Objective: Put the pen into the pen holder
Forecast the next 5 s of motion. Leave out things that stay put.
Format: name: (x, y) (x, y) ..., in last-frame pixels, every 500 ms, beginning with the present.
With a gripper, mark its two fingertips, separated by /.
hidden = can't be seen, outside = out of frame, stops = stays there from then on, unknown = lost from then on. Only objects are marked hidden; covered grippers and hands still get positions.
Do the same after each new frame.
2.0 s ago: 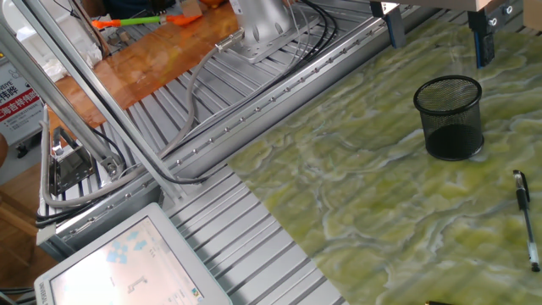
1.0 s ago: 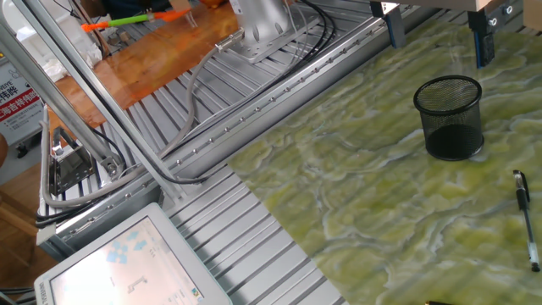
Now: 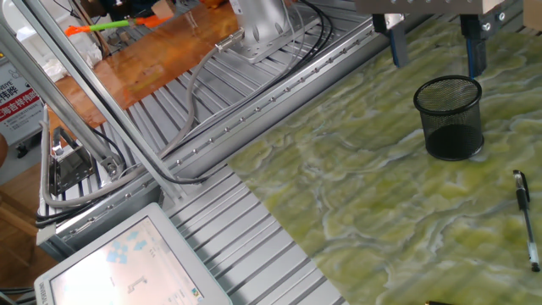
orange and green toy shovel: (119, 24) (115, 28) (121, 32) (125, 36) stops
robot gripper: (402, 66)/(475, 76) (424, 68)/(466, 73) (447, 71)/(456, 73) (454, 73)/(462, 74) (456, 75)/(465, 77) (453, 75)/(464, 76) (452, 70)/(465, 71) (453, 64)/(467, 64) (455, 62)/(468, 62) (453, 63)/(467, 63) (451, 65)/(464, 65)

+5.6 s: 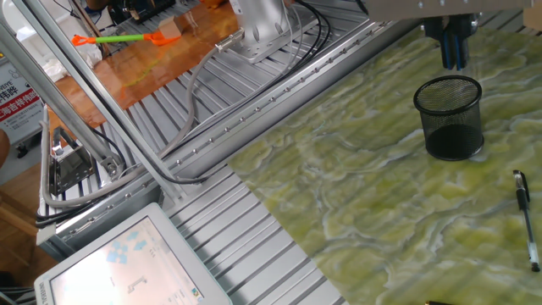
robot gripper: (448, 69)/(462, 69) (446, 70)/(459, 70) (449, 81)/(462, 81) (455, 79)/(468, 79) (457, 78)/(470, 79) (468, 131)/(481, 131) (499, 197)/(512, 197) (520, 230)/(533, 231) (503, 236)/(521, 236) (503, 250)/(533, 251) (501, 249)/(540, 249)

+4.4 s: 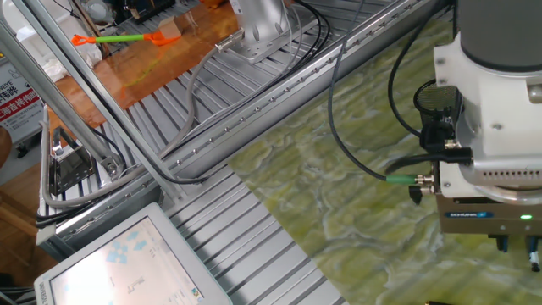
robot gripper: (504, 251)/(531, 252) (501, 248)/(540, 249) (501, 250)/(540, 251) (513, 252)/(540, 253) (515, 247)/(540, 247) (514, 237)/(540, 238) (514, 227)/(540, 228) (512, 212)/(540, 213) (508, 205)/(538, 208) (506, 193)/(536, 195) (498, 203)/(528, 206)

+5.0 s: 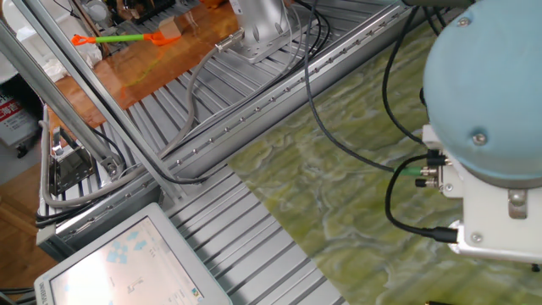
robot gripper: (498, 203)/(528, 206) (496, 210)/(527, 212) (496, 218)/(526, 220) (503, 226)/(534, 229) (510, 230)/(540, 231) (511, 230)/(540, 232) (510, 231)/(540, 233) (510, 231)/(540, 233) (511, 232)/(540, 233) (512, 231)/(538, 232) (517, 231)/(532, 231)

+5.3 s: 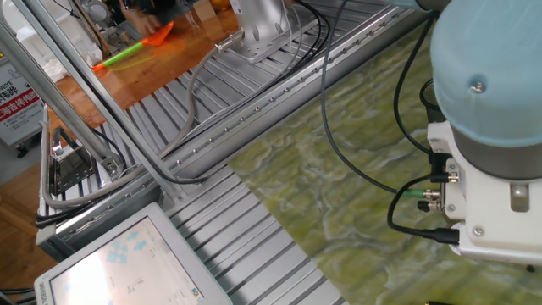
black-capped pen: (523, 221) (523, 221) (523, 216) (527, 200) (534, 158) (518, 127) (497, 100) (449, 96) (430, 92) (440, 97) (420, 93)
orange and green toy shovel: (130, 51) (120, 58) (116, 61) stops
robot gripper: (519, 230)/(528, 230) (520, 230)/(528, 230) (519, 225)/(528, 225) (524, 208)/(533, 208) (530, 164)/(540, 164) (513, 131)/(525, 131) (491, 101)/(505, 101) (442, 97)/(458, 98) (424, 94)/(438, 96) (432, 98)/(443, 100) (411, 93)/(420, 96)

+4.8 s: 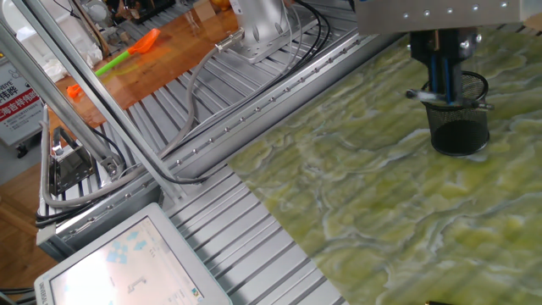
black-capped pen: (449, 101) (382, 83) (352, 73) (360, 72) (361, 72) (358, 71) (355, 71) (353, 70) (357, 69) (360, 67) (362, 66)
robot gripper: (439, 102)/(449, 104) (375, 81)/(382, 85) (343, 71)/(349, 74) (352, 69)/(359, 73) (353, 69)/(359, 72) (349, 68)/(354, 71) (345, 67)/(349, 71) (343, 67)/(346, 70) (347, 66)/(350, 69) (350, 65)/(354, 68) (352, 64)/(356, 67)

